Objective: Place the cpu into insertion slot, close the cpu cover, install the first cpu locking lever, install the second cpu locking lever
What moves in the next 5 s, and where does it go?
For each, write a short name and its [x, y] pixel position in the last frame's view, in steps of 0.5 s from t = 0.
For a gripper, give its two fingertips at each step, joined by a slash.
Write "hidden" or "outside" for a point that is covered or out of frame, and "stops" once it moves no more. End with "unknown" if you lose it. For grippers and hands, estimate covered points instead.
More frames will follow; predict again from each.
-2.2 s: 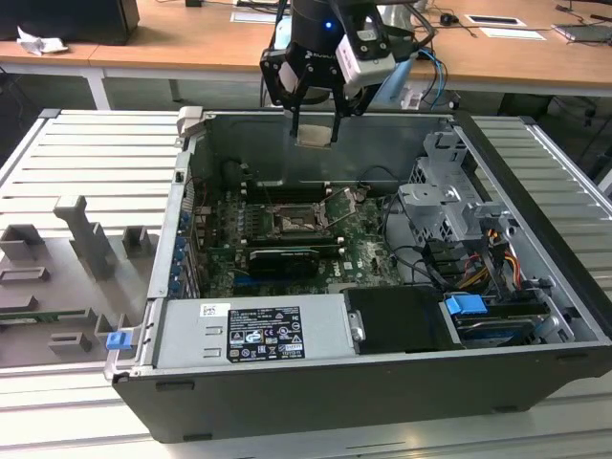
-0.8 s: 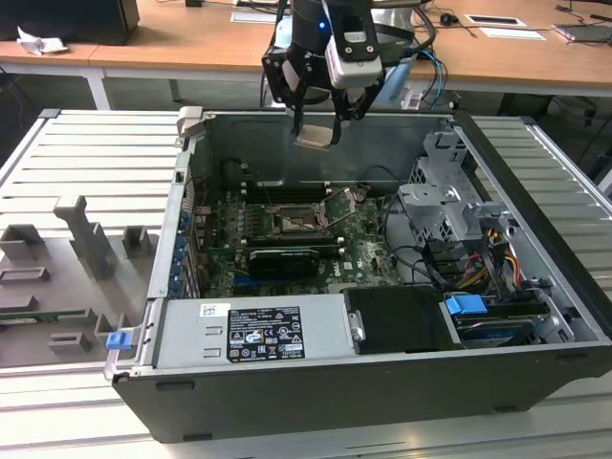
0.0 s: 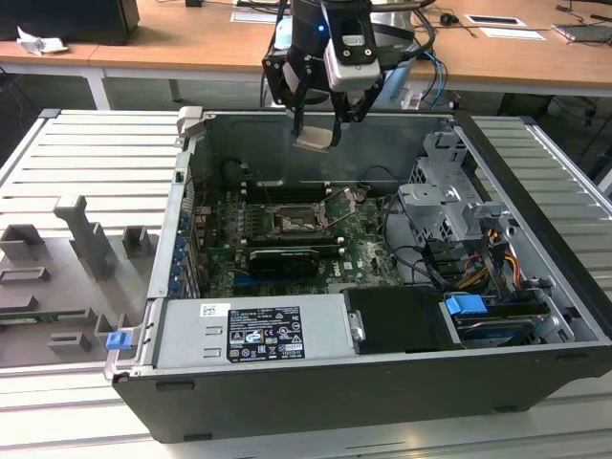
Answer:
gripper: [332, 149]/[300, 141] [332, 150]/[300, 142] [332, 151]/[301, 143] [332, 152]/[301, 143] [332, 152]/[302, 143] [333, 153]/[303, 143] [333, 155]/[304, 144] [333, 157]/[306, 145] [333, 159]/[306, 146] stops

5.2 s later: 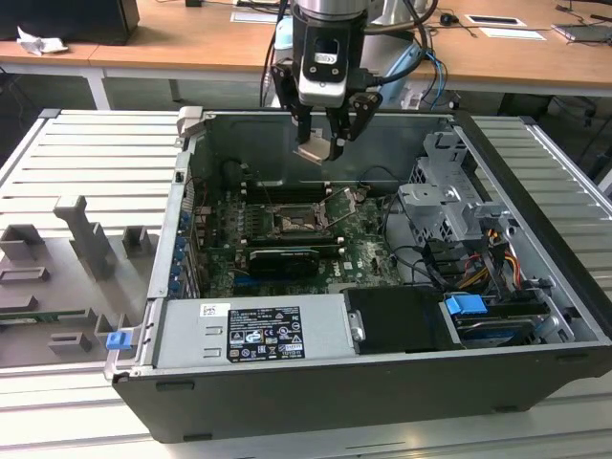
silver square CPU: [315, 149] [315, 150] [315, 152] [315, 153] [316, 154] [316, 156] [316, 158] [317, 159] [317, 161] stops
gripper: [332, 163]/[306, 150] [333, 165]/[307, 150] [332, 166]/[309, 151] [332, 168]/[311, 152] [332, 171]/[313, 153] [331, 173]/[315, 154] [330, 175]/[317, 155] [329, 177]/[320, 157] [328, 180]/[320, 160] stops

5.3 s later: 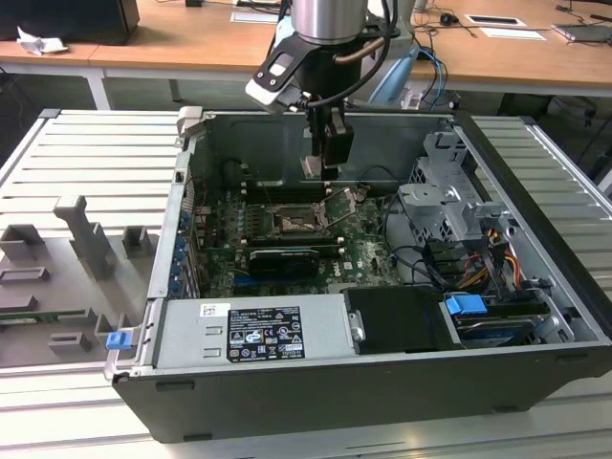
silver square CPU: [317, 165] [317, 166] [317, 166] [317, 168] [316, 169] [316, 171] [313, 176] [311, 180] [309, 182] [307, 185] [304, 188]
gripper: [328, 184]/[320, 164] [327, 185]/[320, 164] [327, 186]/[320, 165] [327, 186]/[320, 166] [327, 187]/[319, 167] [326, 190]/[319, 170] [321, 196]/[317, 175] [319, 199]/[315, 178] [317, 201]/[314, 180] [313, 202]/[311, 182] [310, 207]/[308, 186]

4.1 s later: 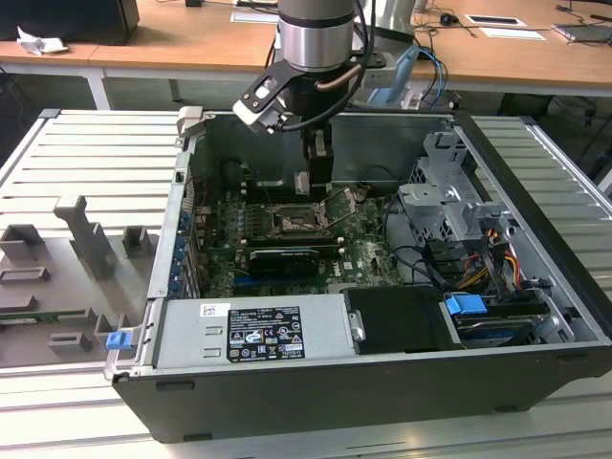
silver square CPU: [309, 183] [306, 186] [303, 189] [302, 191] [302, 192] [301, 194] [301, 195] stops
gripper: [317, 201]/[314, 180] [312, 203]/[310, 182] [310, 207]/[307, 186] [310, 209]/[306, 188] [310, 210]/[306, 189] [310, 211]/[305, 190] [309, 213]/[305, 192] stops

